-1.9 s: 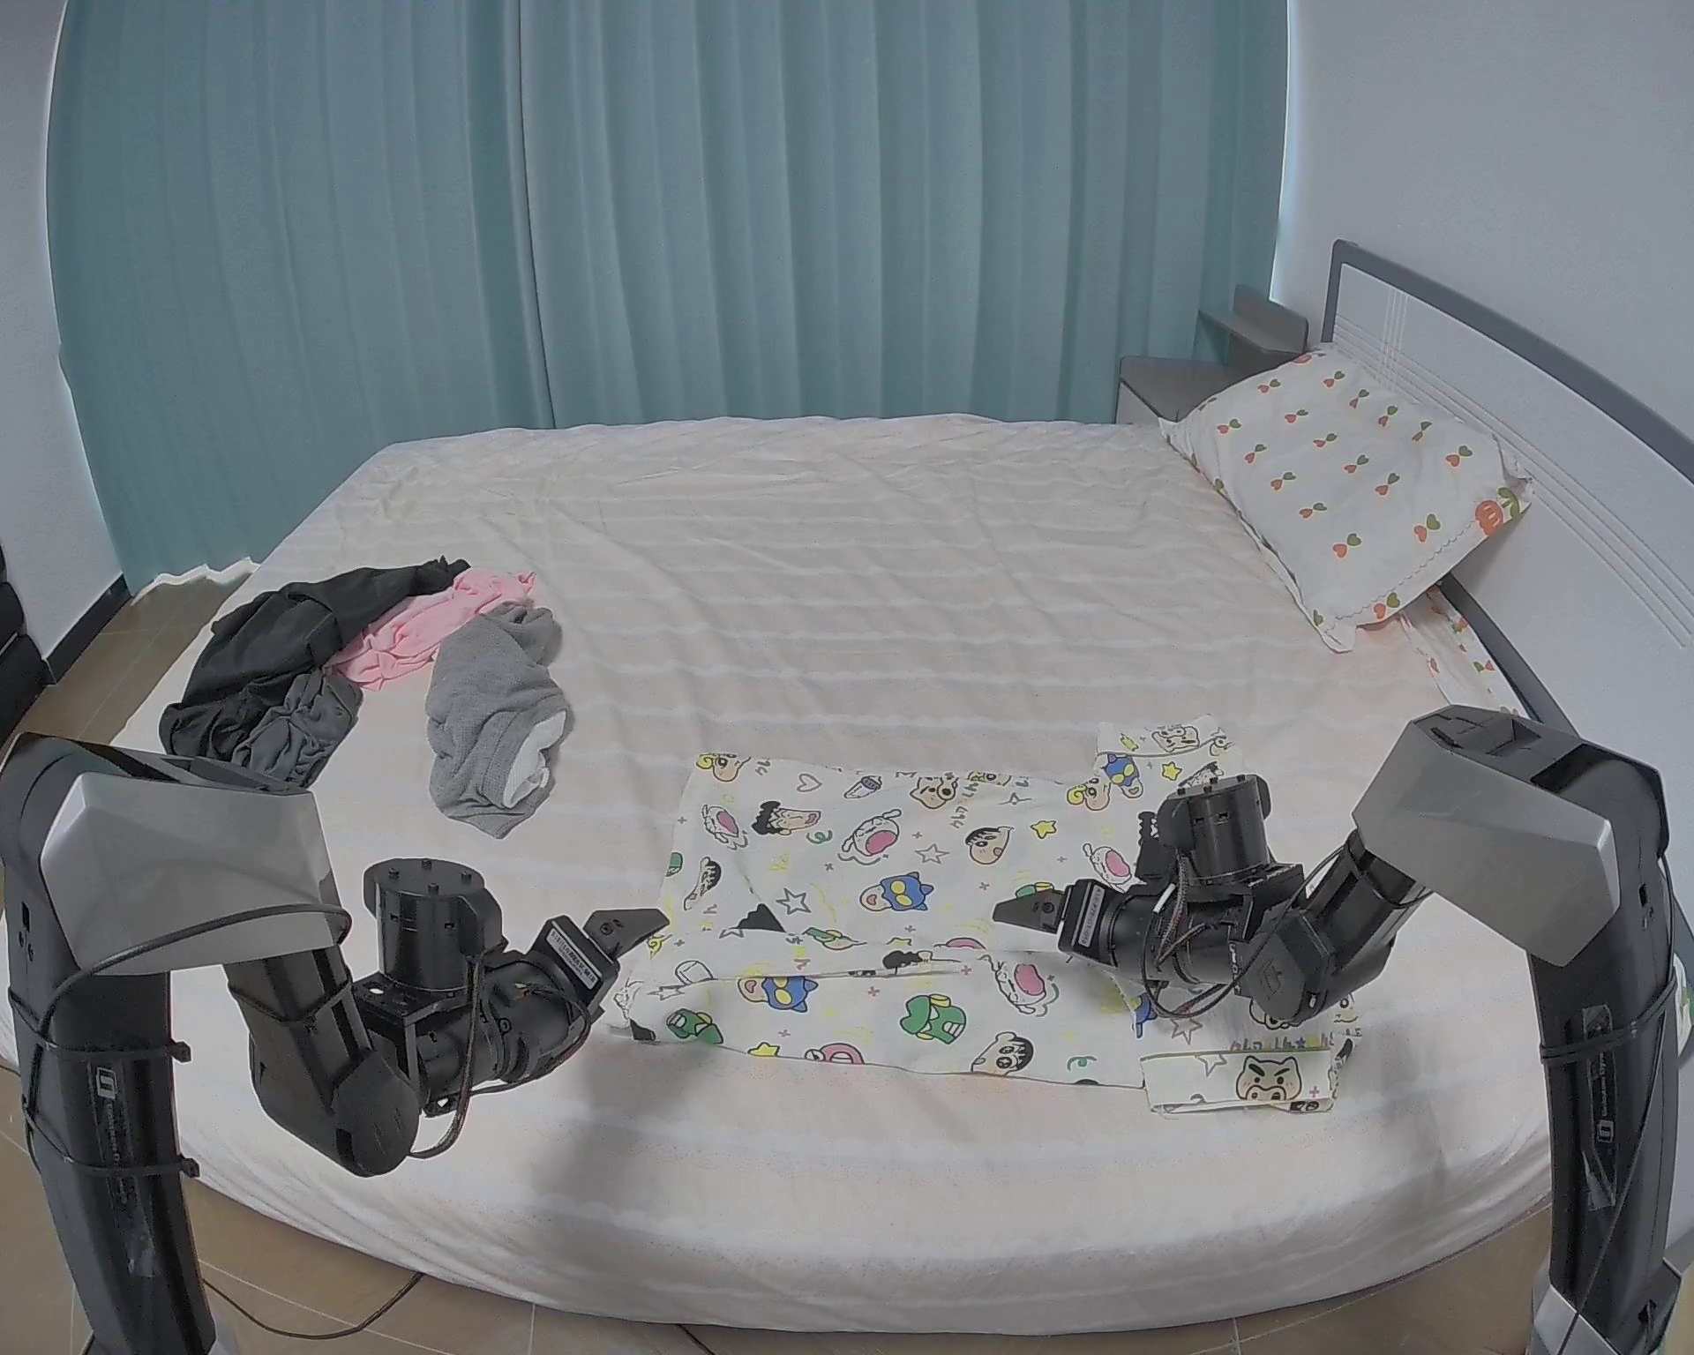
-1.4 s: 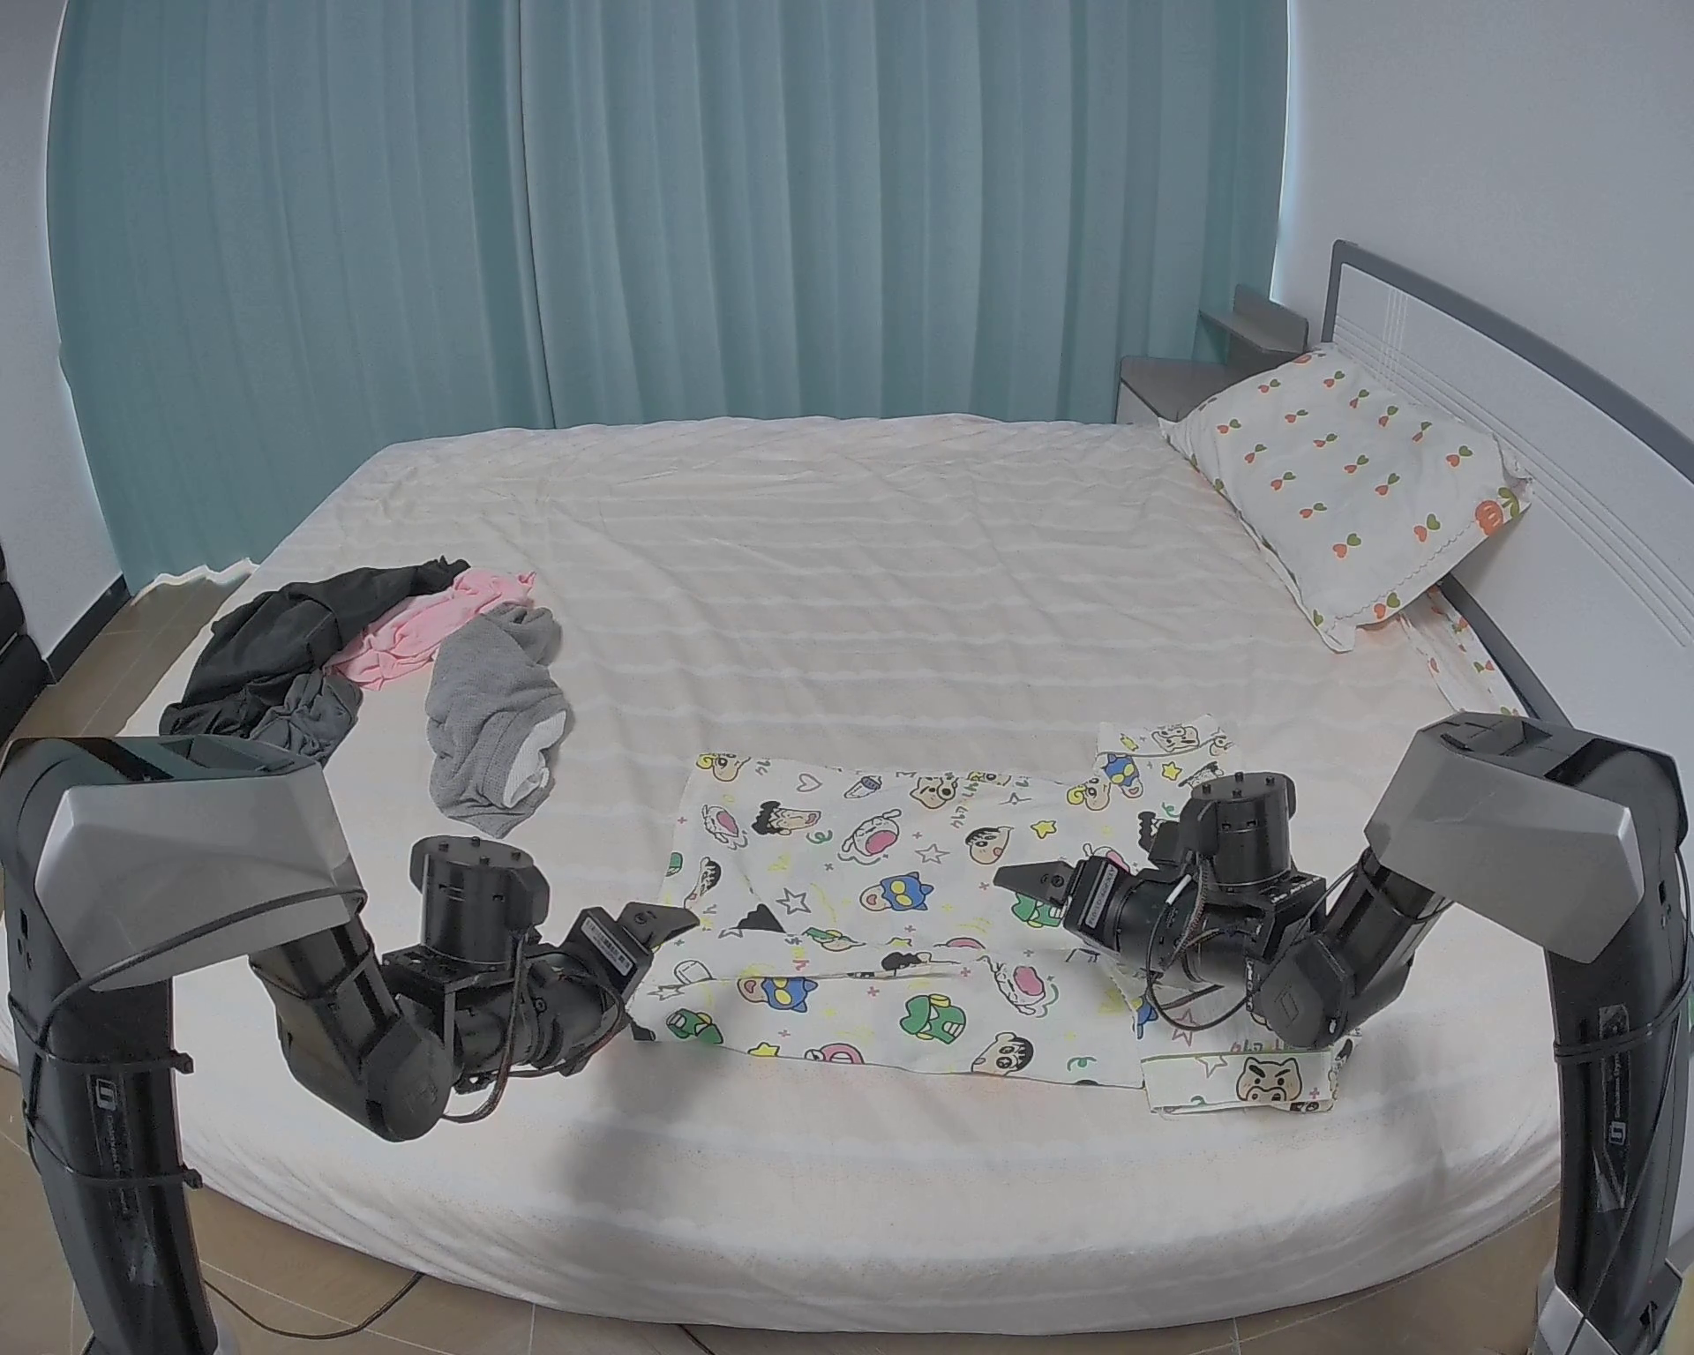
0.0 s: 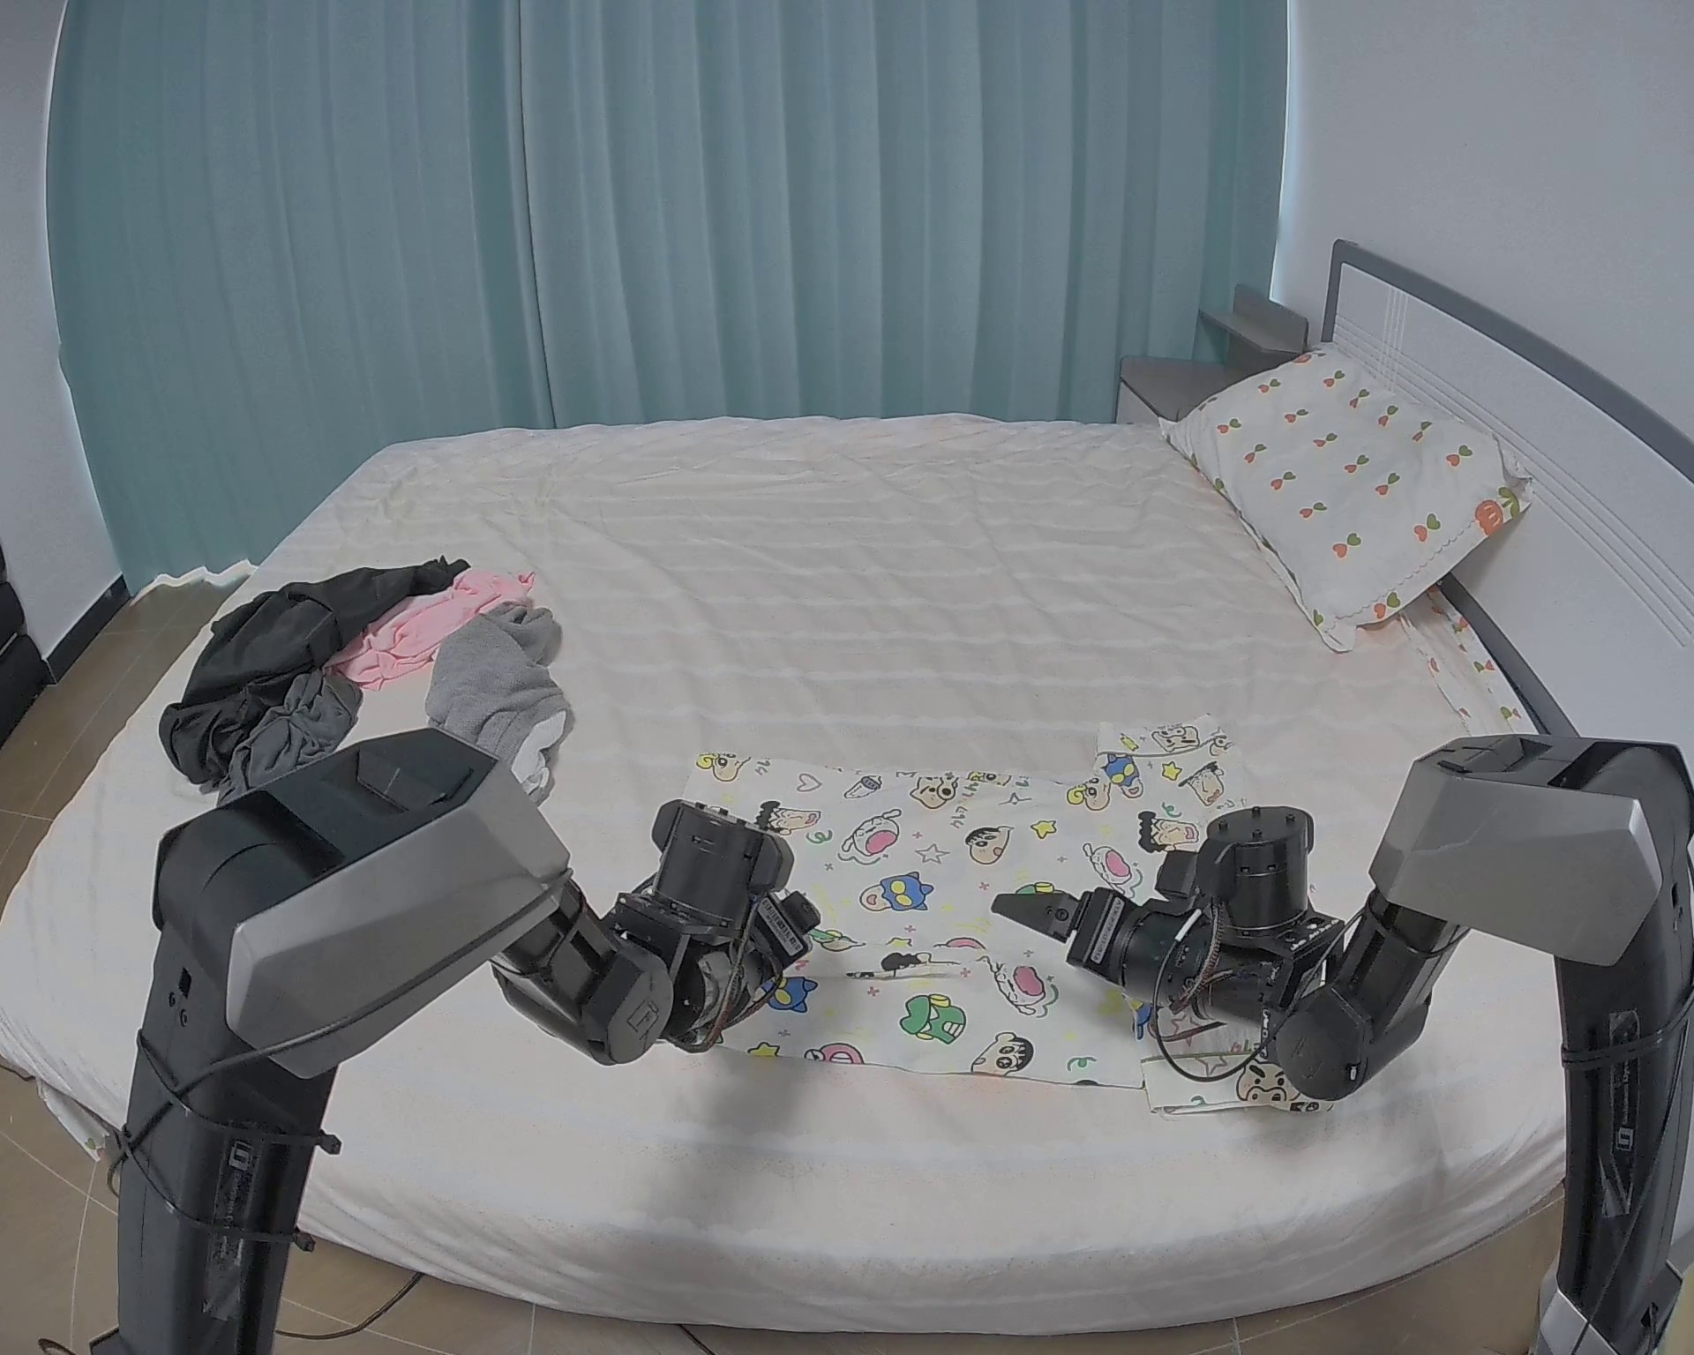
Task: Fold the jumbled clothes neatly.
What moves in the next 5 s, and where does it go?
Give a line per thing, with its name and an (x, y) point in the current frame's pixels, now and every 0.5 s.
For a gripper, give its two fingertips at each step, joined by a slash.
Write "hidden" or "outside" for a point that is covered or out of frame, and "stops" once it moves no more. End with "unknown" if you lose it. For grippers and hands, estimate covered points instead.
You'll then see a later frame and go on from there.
robot's left gripper: (708, 982)/(804, 915) (688, 912)/(776, 839) (649, 842)/(730, 766) (610, 891)/(712, 861) (622, 918)/(726, 911) (637, 932)/(740, 928) (648, 943)/(726, 940) (663, 953)/(668, 953) (644, 984)/(649, 984) (615, 993)/(620, 993) (614, 1003)/(619, 1002)
robot's right gripper: (1001, 902)/(1078, 946) (1000, 898)/(1077, 942) (1002, 902)/(1078, 944) (1003, 907)/(1079, 948) (1003, 913)/(1080, 954) (1002, 914)/(1079, 954) (1002, 914)/(1079, 954) (1002, 914)/(1079, 954) (1002, 915)/(1079, 954) (1003, 908)/(1079, 947) (1122, 920)/(1205, 933)

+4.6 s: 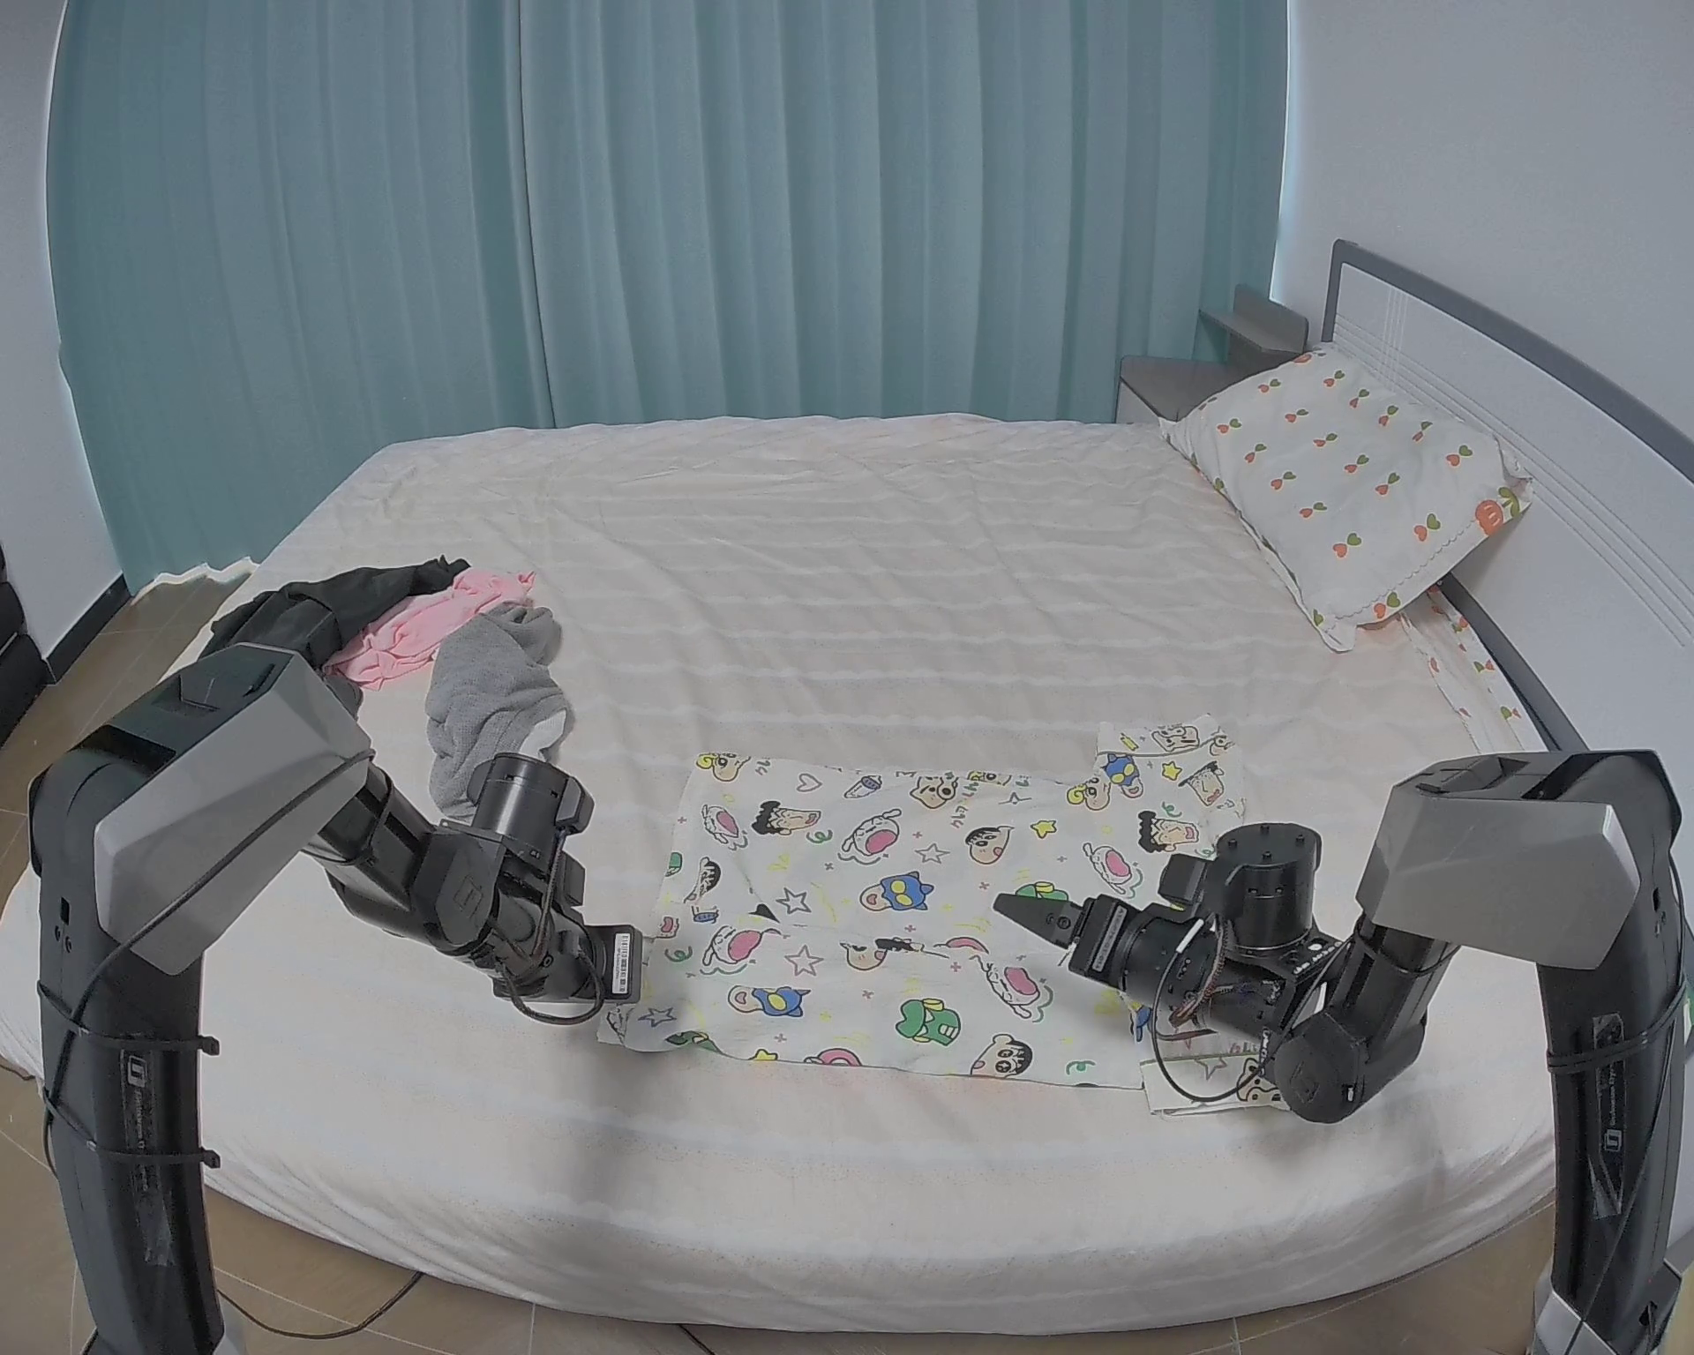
white cartoon-print pajama shirt: (979, 926) (979, 926) (979, 926) (979, 926) (979, 926) (979, 922) (979, 917) (979, 919) (980, 929) (982, 950) (984, 1005)
robot's left gripper: (615, 989)/(620, 989) (613, 1013)/(617, 1012) (620, 972)/(624, 969) (624, 1012)/(628, 1010) (626, 1020)/(629, 1017) (626, 1021)/(628, 1018) (626, 1022)/(629, 1020) (626, 1020)/(629, 1018) (628, 1006)/(631, 1003) (628, 994)/(631, 991) (625, 980)/(627, 977)
robot's right gripper: (1012, 895)/(1090, 929) (1149, 921)/(1231, 930) (1238, 929)/(1314, 933) (1275, 1003)/(1342, 992) (1268, 1015)/(1317, 1005) (1298, 968)/(1301, 968) (1296, 925)/(1299, 925) (1271, 938)/(1322, 938) (1301, 855)/(1375, 858) (1283, 858)/(1358, 858) (1277, 865)/(1352, 863)

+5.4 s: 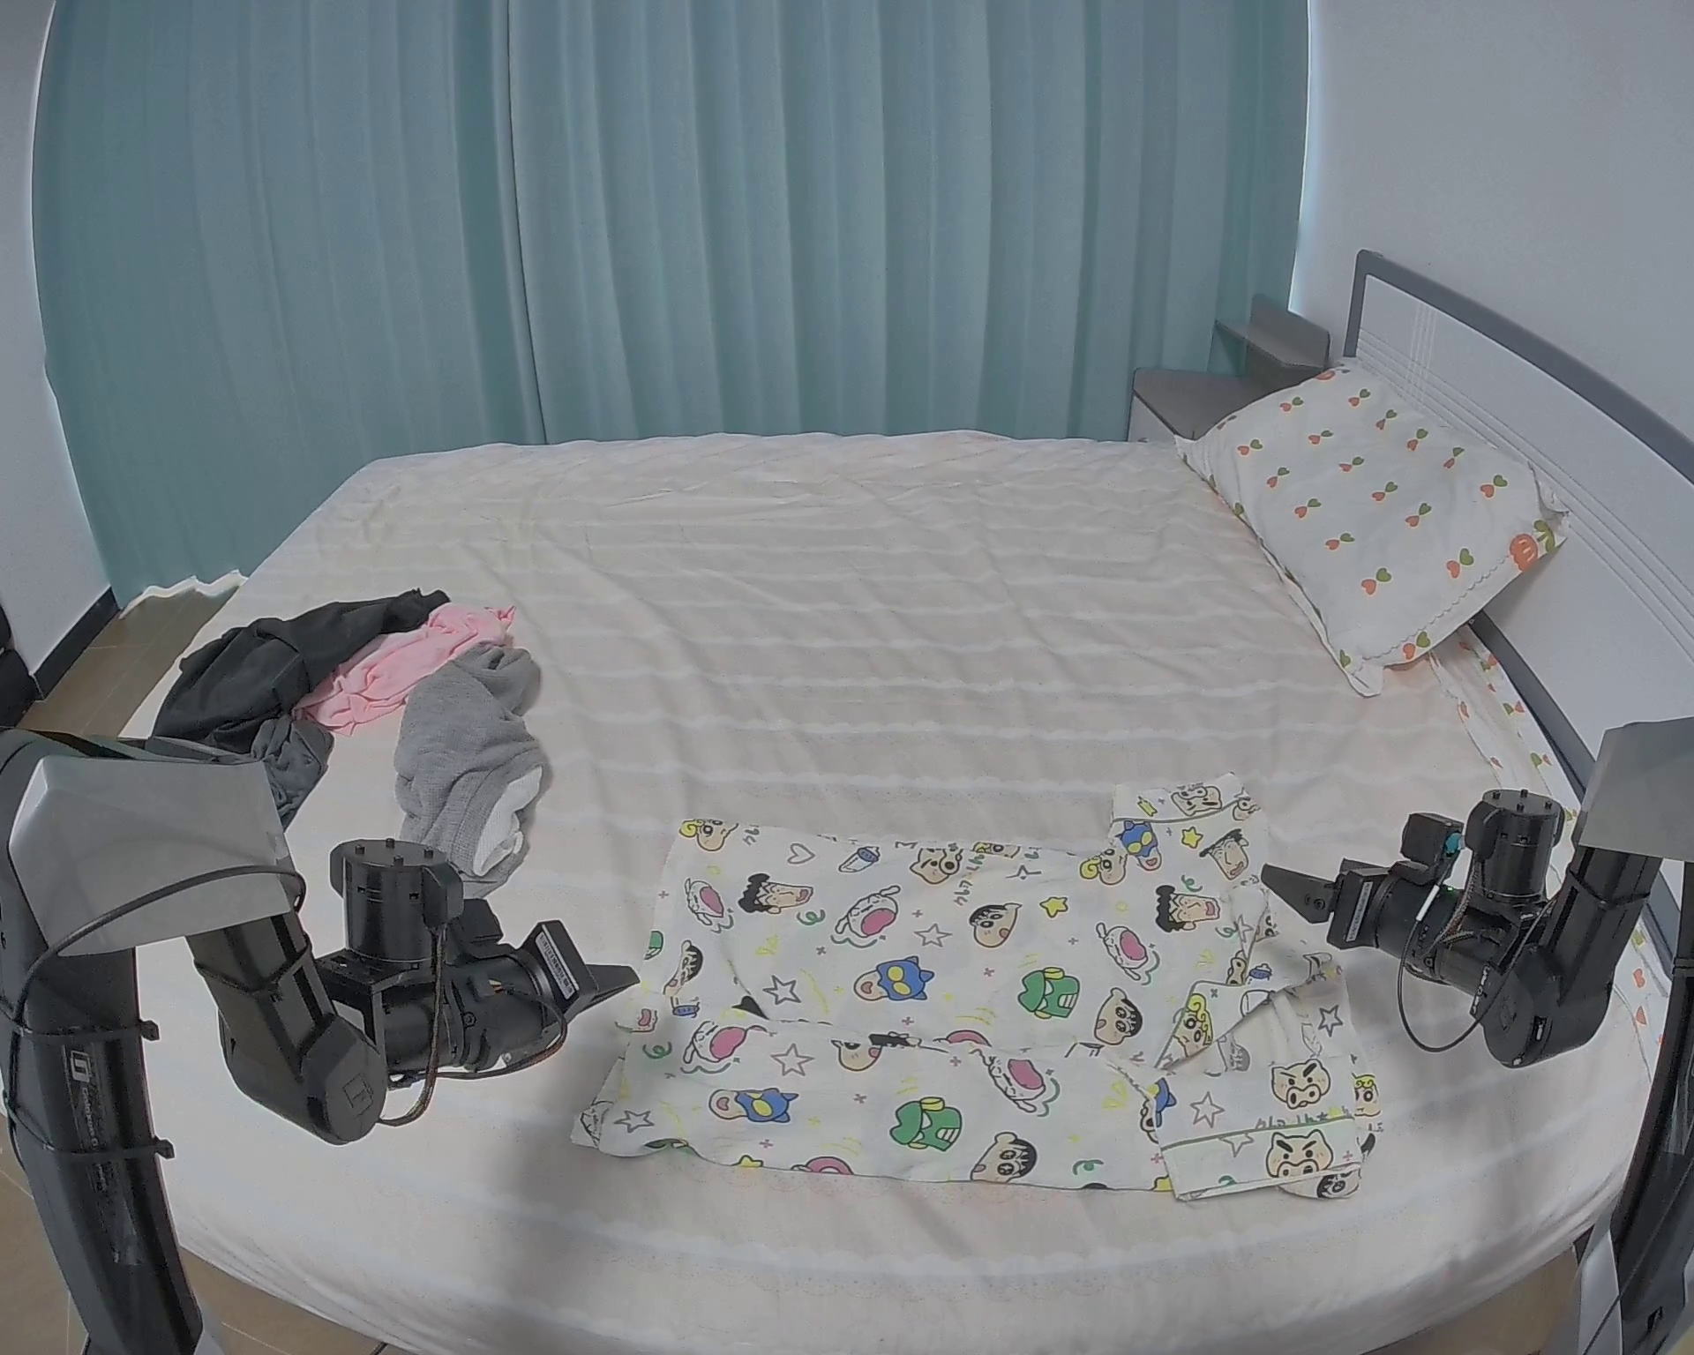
white cartoon-print pajama shirt: (982, 1011) (916, 1020) (889, 1026) stops
robot's left gripper: (628, 978)/(631, 975) (627, 975)/(629, 972) (559, 938)/(632, 880) (545, 840)/(627, 795) (571, 870)/(654, 831) (579, 881)/(662, 846) (562, 877)/(648, 849) (620, 875)/(631, 871) (613, 854)/(617, 853) stops
robot's right gripper: (1270, 870)/(1346, 868) (1254, 884)/(1330, 880) (1228, 865)/(1304, 872) (1186, 868)/(1265, 881) (1170, 890)/(1250, 902) (1168, 892)/(1248, 903) (1164, 895)/(1244, 906) (1166, 892)/(1245, 909) (1154, 835)/(1231, 863) (1116, 851)/(1194, 877) (1128, 864)/(1146, 869)

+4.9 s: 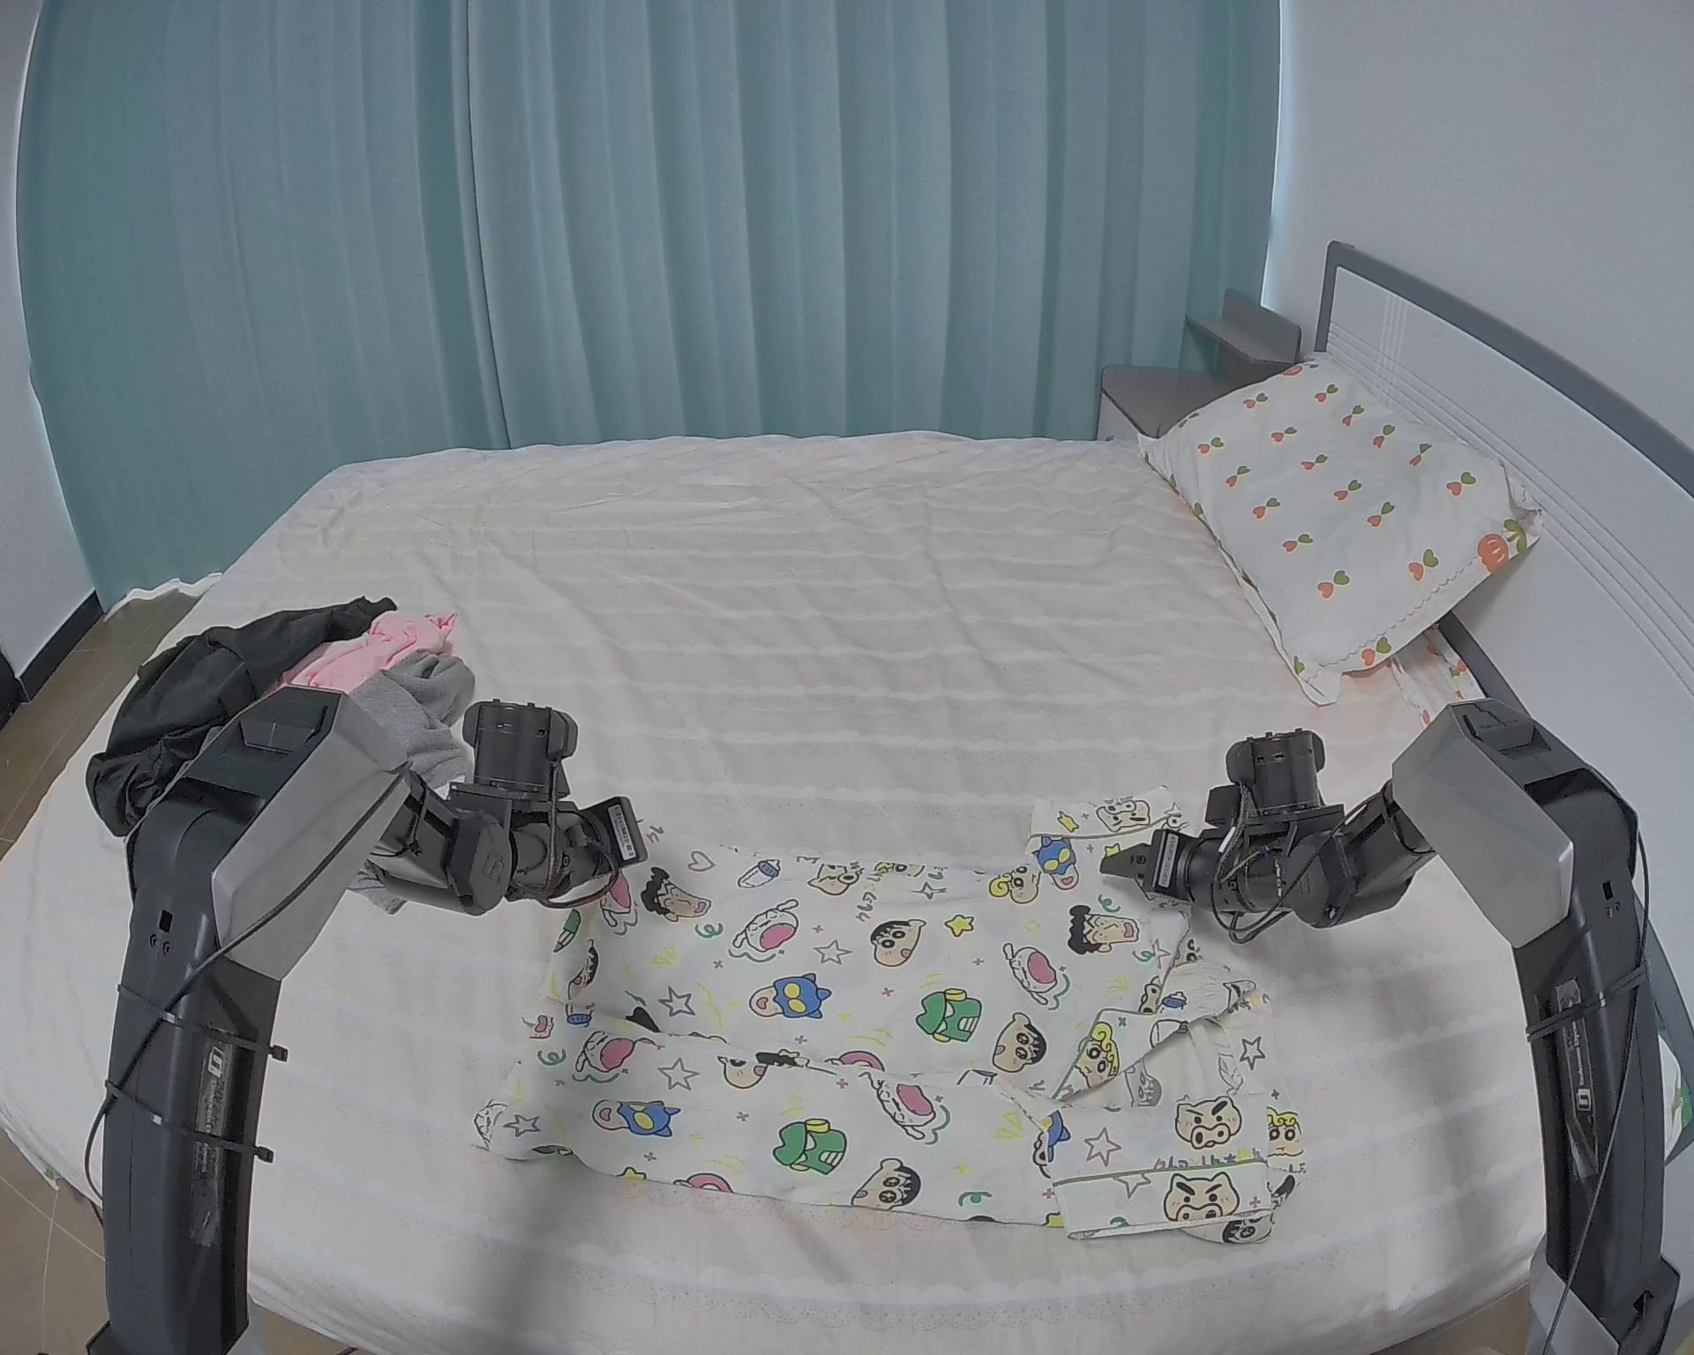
white cartoon-print pajama shirt: (889, 1027) (889, 1019) (888, 1005) (887, 1005) (888, 1020) (890, 1051) (892, 1075) stops
robot's left gripper: (621, 849)/(626, 847) (606, 837)/(610, 835) (597, 798)/(601, 796) (595, 807)/(599, 805) (582, 824)/(587, 822) (584, 907)/(589, 906) (584, 966)/(589, 965) (580, 986)/(587, 985) (507, 999)/(612, 980) (463, 994)/(548, 941) (515, 1005)/(555, 904)
robot's right gripper: (1112, 865)/(1162, 880) (1150, 826)/(1153, 827) (1170, 804)/(1173, 806) (1174, 822)/(1178, 823) (1194, 860)/(1198, 861) (1215, 938)/(1218, 937) (1221, 1026)/(1225, 1024) (1210, 1067)/(1214, 1066) (1185, 1079)/(1266, 1045) (1261, 1020)/(1340, 998) (1257, 922)/(1334, 911)

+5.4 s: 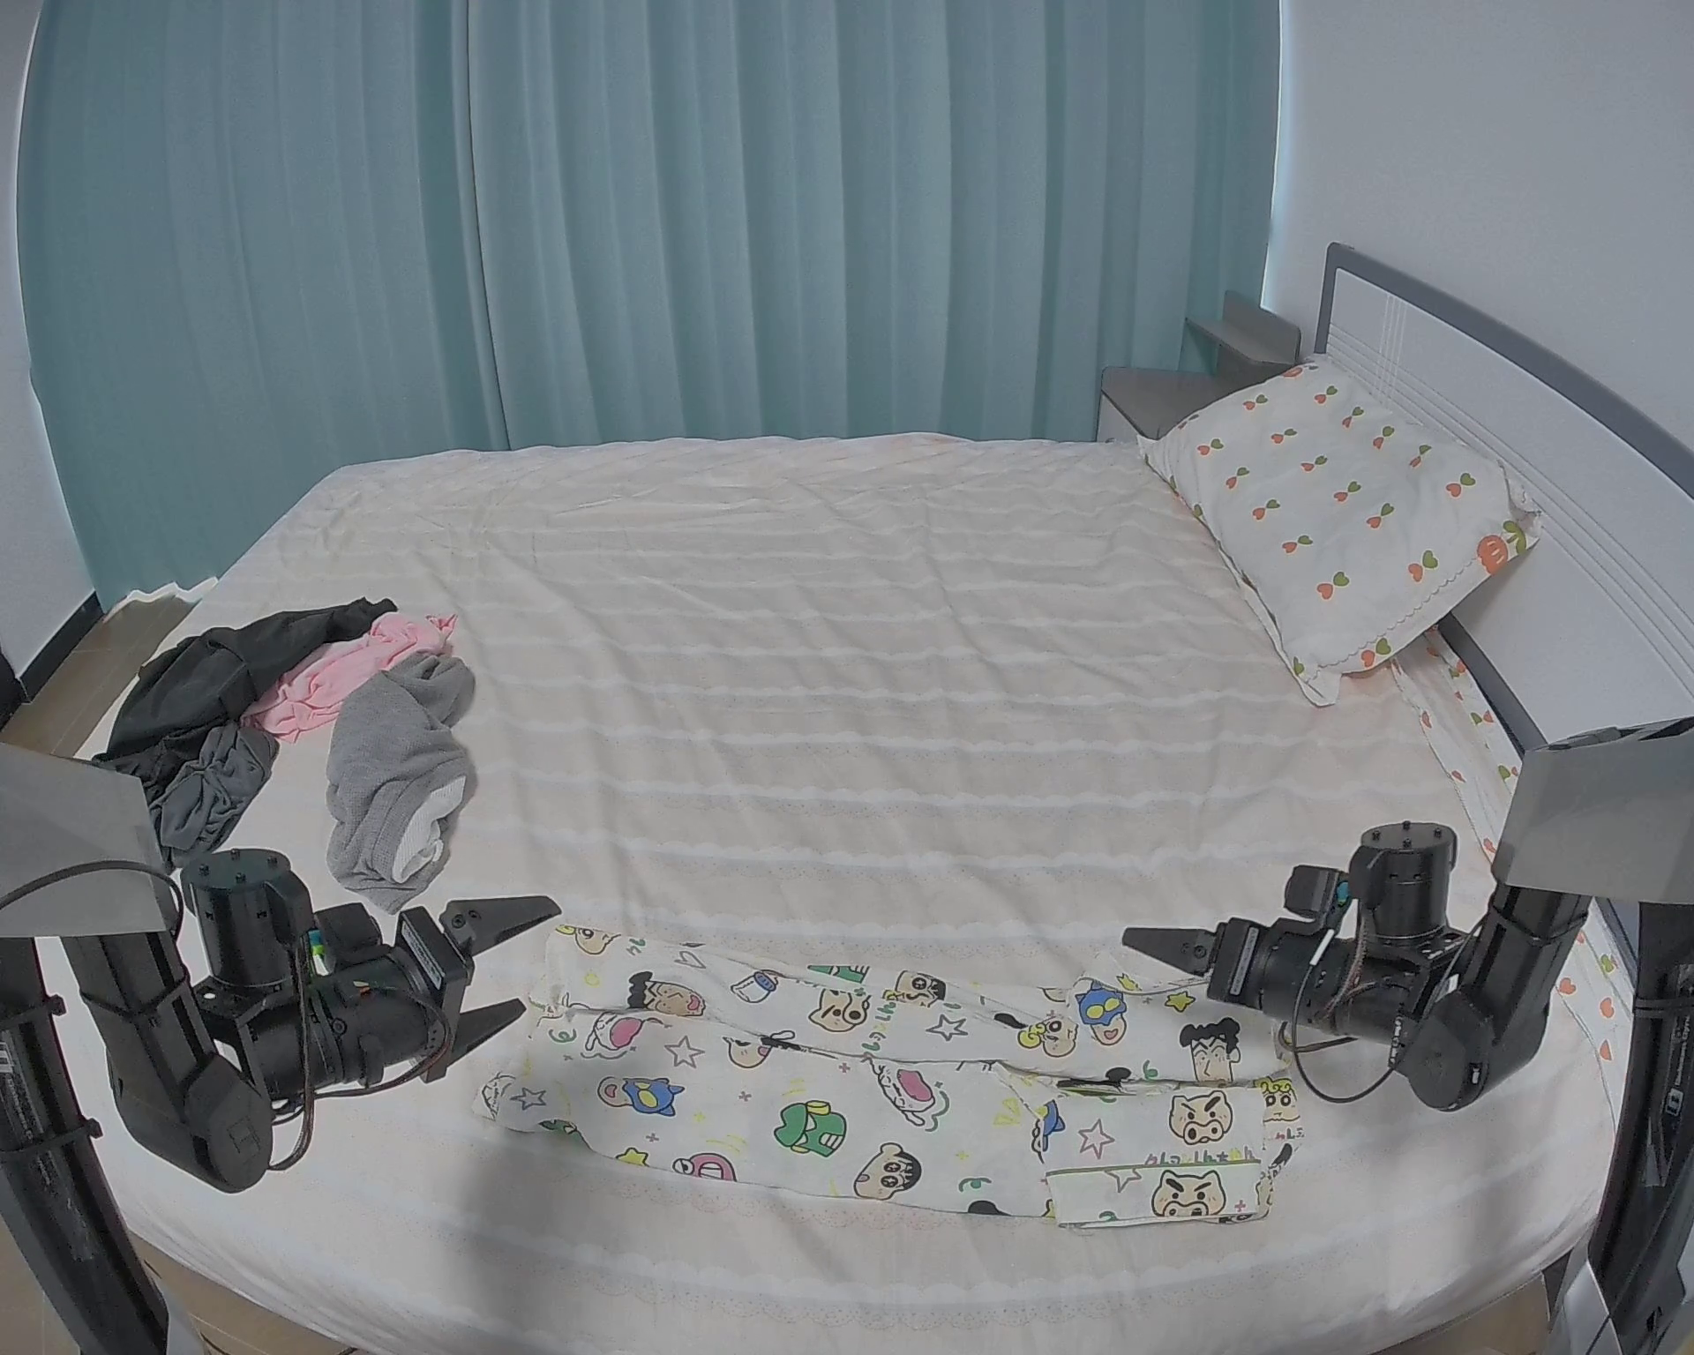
white cartoon-print pajama shirt: (892, 1082) (892, 1082) (892, 1082) (893, 1068) (894, 1051) (906, 1038) (934, 1032) (1011, 1030) stops
robot's left gripper: (521, 1010)/(554, 917) (530, 1049)/(569, 962) (534, 1051)/(576, 968) (552, 1071)/(604, 998) (565, 1086)/(621, 1016) (567, 1087)/(627, 1018) (566, 1086)/(626, 1017) (569, 1019)/(631, 949) (617, 952)/(699, 893) (676, 939)/(769, 898) (706, 921)/(709, 920)
robot's right gripper: (1122, 943)/(1195, 967) (1107, 1024)/(1182, 1048) (1133, 996)/(1209, 1024) (1201, 926)/(1246, 990) (1193, 955)/(1240, 1019) stops

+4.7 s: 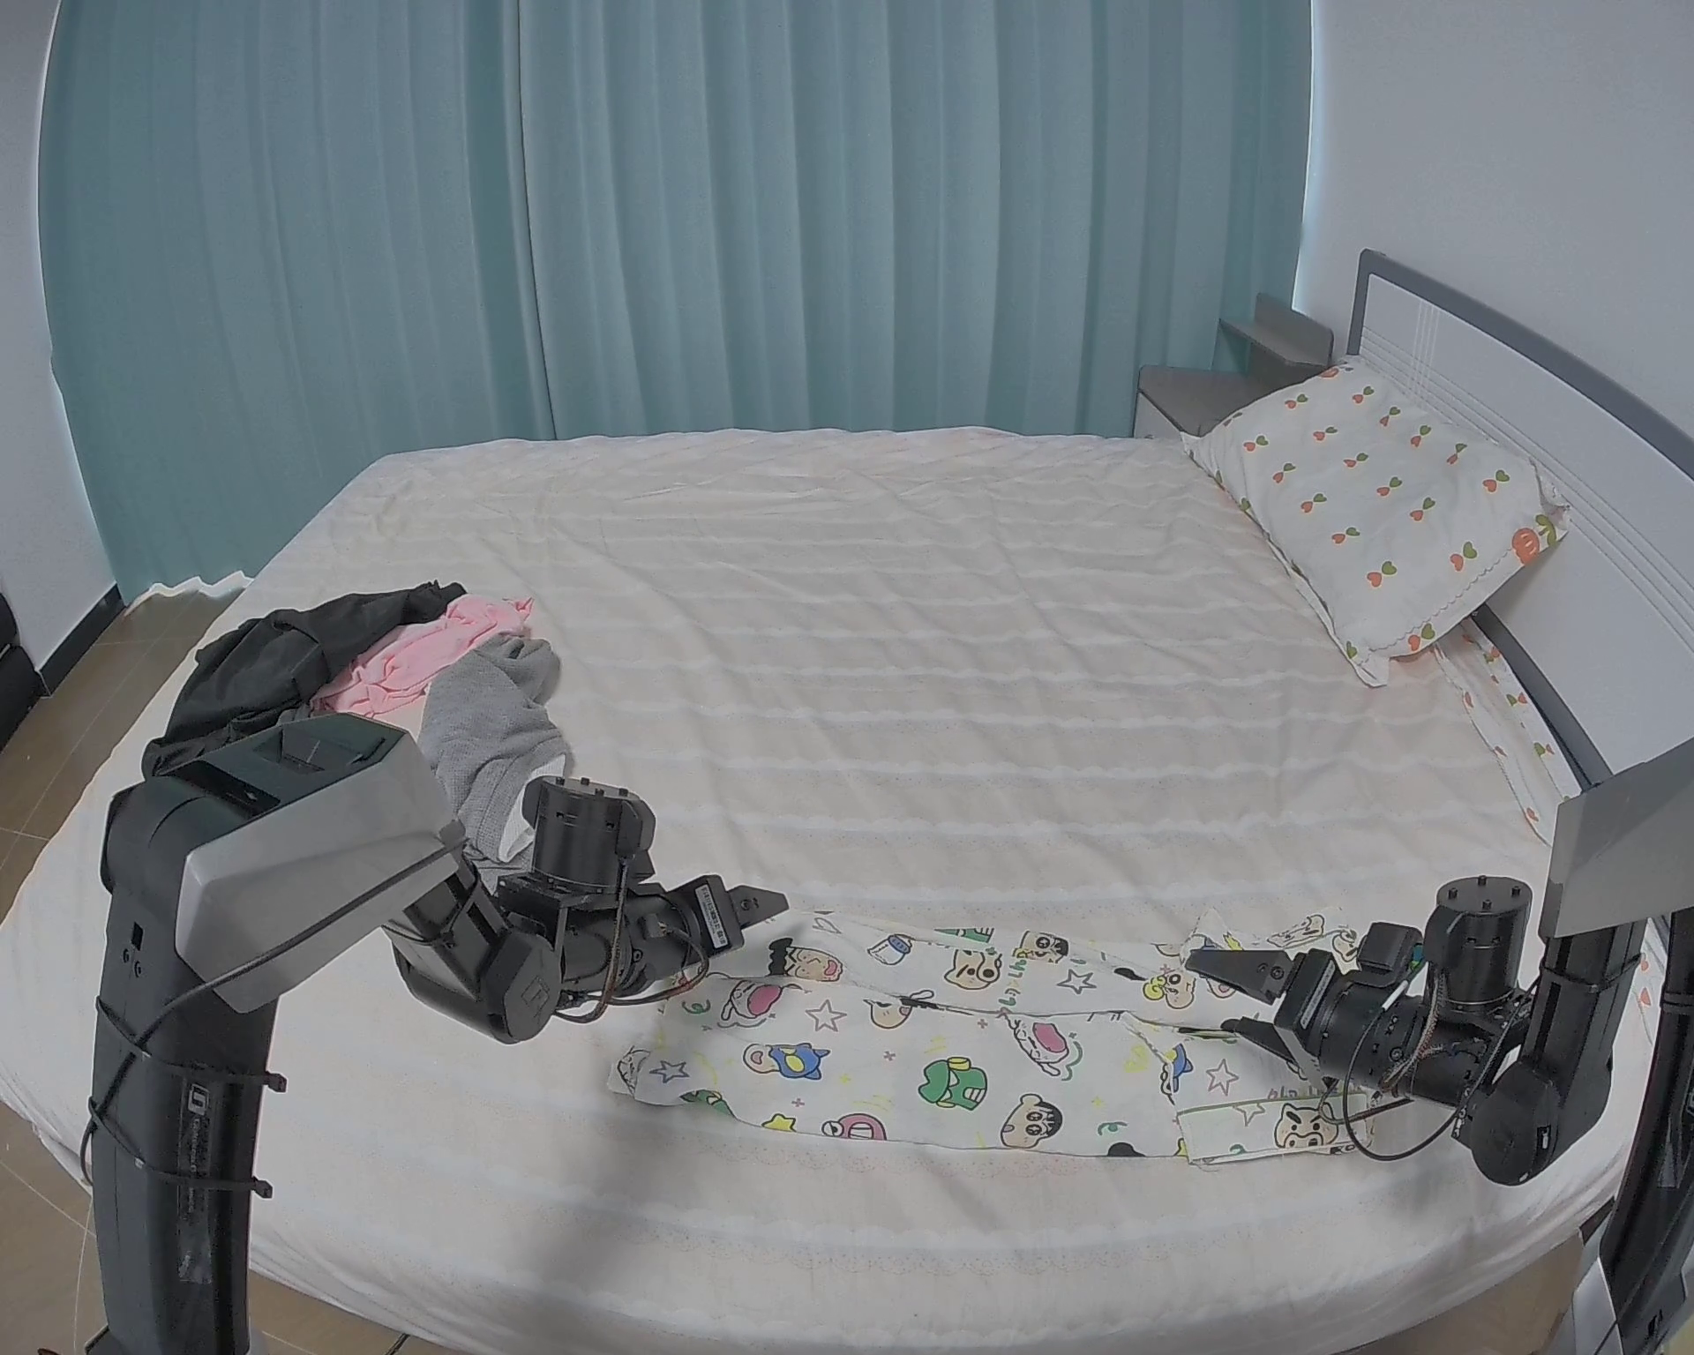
robot's left gripper: (696, 940)/(772, 908) (705, 901)/(708, 899) (709, 829)/(713, 829) (693, 878)/(697, 878) (672, 945)/(676, 945) (621, 977)/(715, 969) (595, 967)/(698, 941) (662, 888)/(761, 845) (714, 878)/(817, 833) (698, 968)/(801, 935) (643, 959)/(745, 927)

